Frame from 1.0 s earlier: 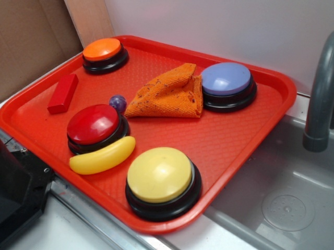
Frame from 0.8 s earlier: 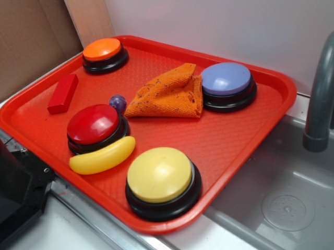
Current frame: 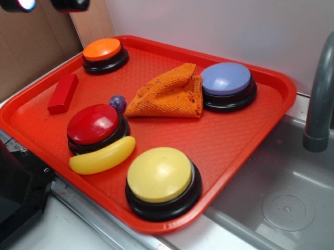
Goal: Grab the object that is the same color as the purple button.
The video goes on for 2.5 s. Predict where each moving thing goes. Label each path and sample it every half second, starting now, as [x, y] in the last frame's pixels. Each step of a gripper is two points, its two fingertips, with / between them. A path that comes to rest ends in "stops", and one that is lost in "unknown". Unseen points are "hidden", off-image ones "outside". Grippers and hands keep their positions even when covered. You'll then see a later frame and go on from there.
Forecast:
robot's right gripper: [36, 13]/[78, 12] [83, 47]/[127, 41] [94, 79]/[135, 73] [96, 99]/[134, 92] [103, 109]/[139, 104] [111, 112]/[138, 108]

